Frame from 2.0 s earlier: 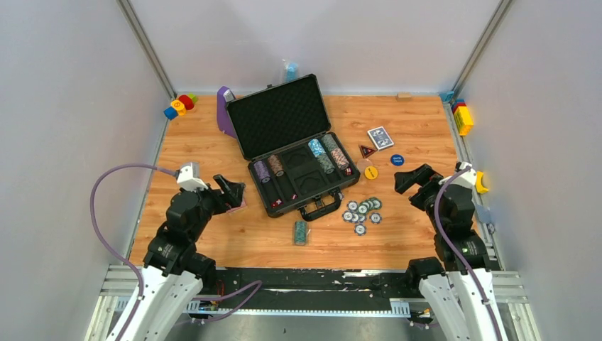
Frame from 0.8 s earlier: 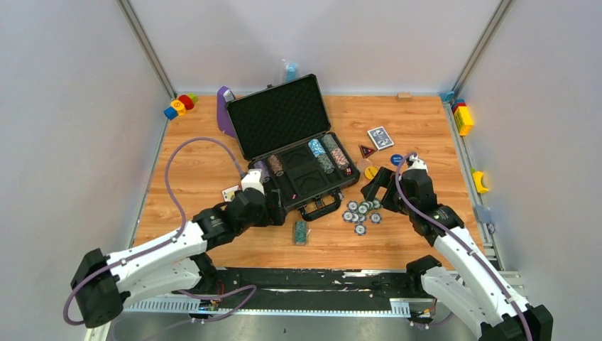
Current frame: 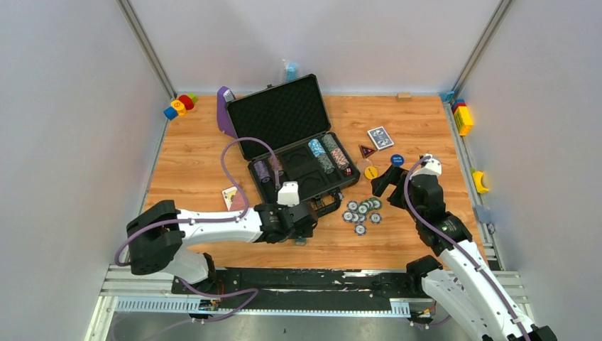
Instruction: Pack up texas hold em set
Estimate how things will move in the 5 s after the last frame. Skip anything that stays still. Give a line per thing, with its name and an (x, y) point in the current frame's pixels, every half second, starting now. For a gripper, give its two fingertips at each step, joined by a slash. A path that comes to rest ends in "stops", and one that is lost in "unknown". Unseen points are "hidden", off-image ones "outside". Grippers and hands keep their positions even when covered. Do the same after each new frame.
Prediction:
robot's left gripper: (284, 228)/(309, 227) (292, 234)/(307, 234) (286, 223)/(299, 221) (261, 195)/(273, 190) (258, 189)/(269, 183) (262, 190)/(272, 184) (263, 191)/(278, 183) (258, 188)/(281, 177) (270, 190)/(284, 190) (275, 201)/(287, 203) (269, 196)/(281, 197)

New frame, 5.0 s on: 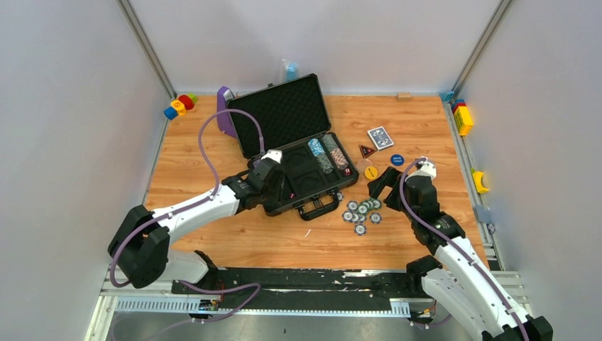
robot's left gripper: (269, 195)/(280, 197) (260, 191)/(277, 193) (254, 208)/(271, 207) (264, 209)/(277, 207) (259, 204)/(263, 202) (240, 205)/(244, 203) (242, 195)/(255, 193) (243, 187)/(259, 186) stops
robot's right gripper: (369, 184)/(392, 194) (359, 190)/(381, 198) (355, 194)/(376, 203) (353, 194)/(374, 201) (353, 194)/(374, 201) (356, 194)/(378, 201) (370, 175)/(392, 185) (367, 166)/(387, 177) (366, 168)/(383, 178) (364, 164)/(378, 173) (365, 167)/(374, 172)

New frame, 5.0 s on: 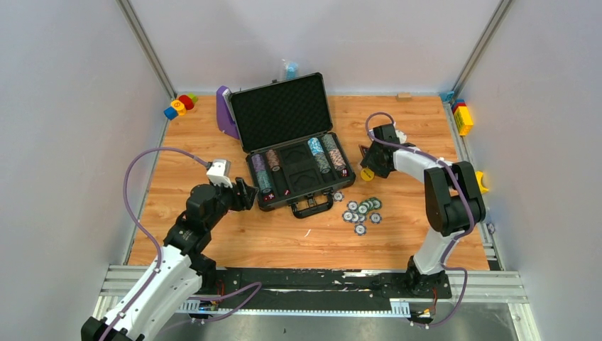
yellow blind button: (367, 174) (369, 176) (372, 178) (372, 178) (372, 178) (374, 187) (376, 190) stops
robot's right gripper: (364, 166)/(374, 172) (372, 163)/(382, 169) (367, 158)/(384, 167) (364, 176)/(385, 182) (365, 174)/(383, 178) (366, 174)/(377, 176) (369, 173)/(379, 175) (367, 191)/(385, 195) (369, 190)/(385, 194) stops

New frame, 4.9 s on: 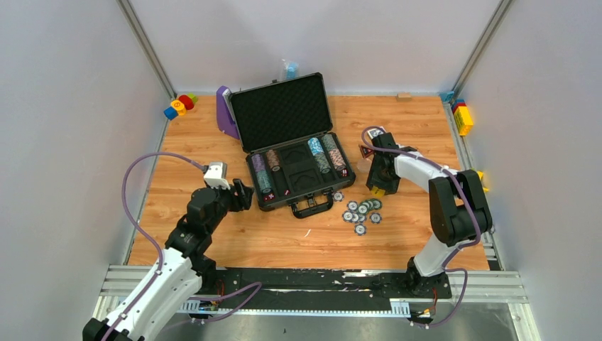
yellow blind button: (377, 190) (379, 186) (378, 185) (336, 171) (304, 158) (295, 156) stops
robot's right gripper: (372, 189)/(384, 192) (374, 183)/(385, 187) (372, 183)/(384, 186) (332, 165)/(344, 165) (295, 155)/(306, 153) (290, 157)/(300, 153) (291, 157)/(301, 153) (285, 157)/(305, 151) (292, 151)/(308, 145) (363, 144)/(382, 147) (397, 145)/(418, 156)

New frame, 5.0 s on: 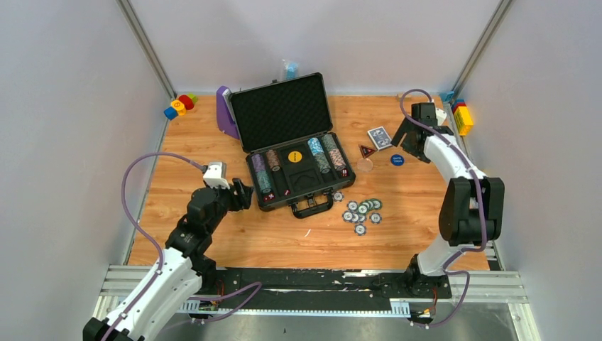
blue blind button: (397, 159) (397, 159) (397, 159) (397, 159) (397, 159) (396, 159) (395, 159) (381, 167) (375, 157) (324, 167) (307, 180)
robot's right gripper: (398, 145)/(418, 156) (390, 150)/(409, 159) (388, 152)/(405, 161) (393, 155)/(407, 163) (392, 156)/(406, 162) (391, 155)/(405, 161) (391, 156)/(402, 160) (377, 164)/(388, 167) (371, 152)/(382, 155) (317, 160)/(329, 159) (300, 181)/(312, 178)

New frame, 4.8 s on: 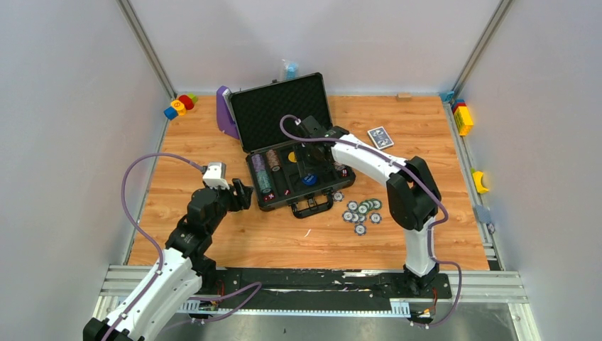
robot's right gripper: (303, 176)/(315, 174) (299, 181)/(308, 178) (299, 181)/(312, 177) (307, 173)/(320, 169) (302, 181)/(311, 178) (298, 181)/(306, 178) (298, 186)/(300, 185) (301, 178)/(303, 177) (296, 182)/(296, 182) (298, 189)/(298, 189) (301, 185)/(301, 185)

